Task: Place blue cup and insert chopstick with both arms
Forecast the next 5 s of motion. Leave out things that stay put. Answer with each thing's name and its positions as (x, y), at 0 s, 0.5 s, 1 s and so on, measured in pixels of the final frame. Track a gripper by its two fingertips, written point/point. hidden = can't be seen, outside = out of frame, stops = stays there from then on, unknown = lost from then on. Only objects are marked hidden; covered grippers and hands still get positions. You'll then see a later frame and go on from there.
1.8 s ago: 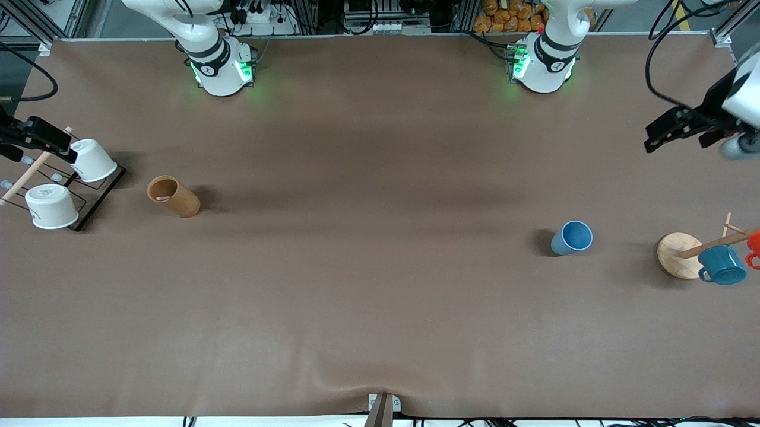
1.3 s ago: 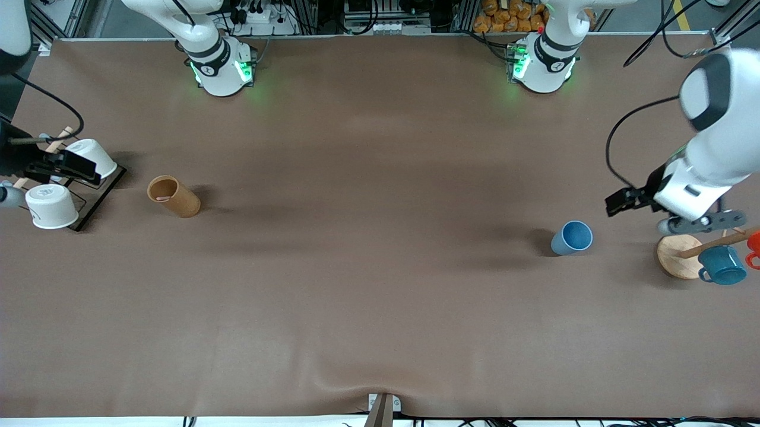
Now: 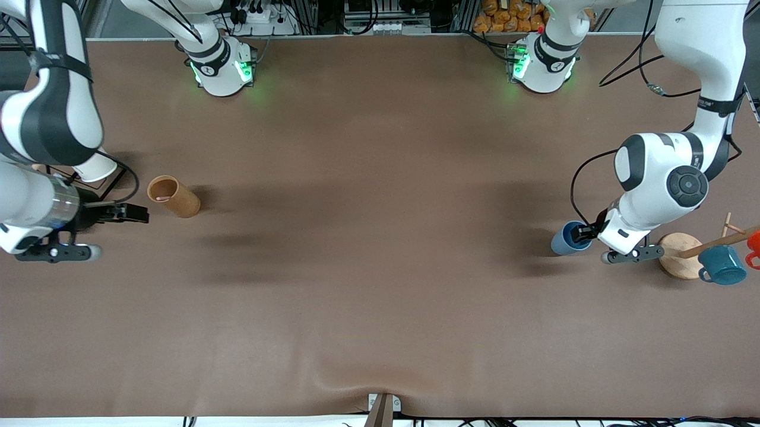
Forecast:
blue cup: (571, 238) (547, 234) (510, 226) (423, 201) (383, 187) (376, 185) stops
robot's left gripper: (576, 240)/(599, 237) (581, 241)/(582, 241) (525, 228)/(527, 228) (433, 201)/(435, 200) (392, 184)/(393, 184) (386, 185)/(390, 184) (373, 190)/(398, 183) (414, 207)/(449, 194) (483, 230)/(521, 216) (581, 218)/(626, 209) (650, 189)/(701, 187)
robot's right gripper: (104, 218)/(145, 217) (115, 213)/(157, 215) (132, 206)/(168, 210) (140, 198)/(168, 201) (145, 197)/(168, 199) (151, 198)/(166, 199) (154, 199)/(163, 200) (153, 198)/(164, 198) (156, 196)/(164, 196) stops

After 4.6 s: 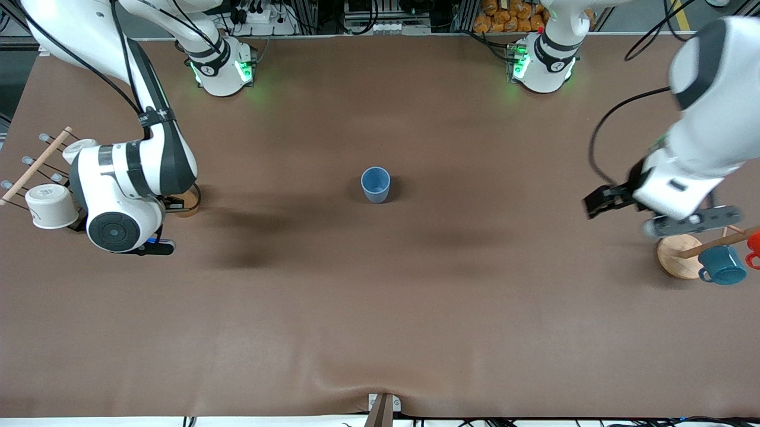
pink chopstick: hidden hidden hidden (165, 194) (203, 185) (241, 175) (289, 169) (336, 168) (362, 171) (369, 174) (371, 181)
robot's left gripper: (593, 214)/(638, 206) (655, 186)/(706, 183) (666, 162)/(719, 160) (665, 149)/(717, 147) (653, 145)/(705, 144) (650, 145)/(701, 144) stops
robot's right gripper: (157, 196)/(161, 196) (159, 194)/(163, 194) (152, 191)/(156, 191) (138, 188)/(143, 188) (144, 185)/(149, 185) (209, 170)/(213, 171) (264, 160)/(267, 162) (320, 157)/(323, 160) (350, 151)/(353, 154) (350, 154)/(353, 157) (358, 157)/(362, 160)

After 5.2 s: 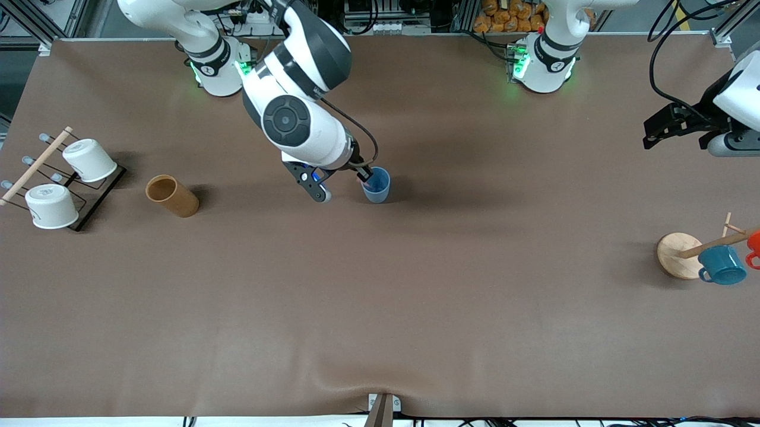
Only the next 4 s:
robot's right gripper: (357, 156)/(364, 163) (341, 150)/(363, 177) (304, 146)/(331, 175) (254, 157)/(292, 172) (176, 184)/(219, 189) (92, 198)/(139, 205) (63, 198)/(110, 204) (38, 165)/(81, 171) (38, 149)/(82, 155)

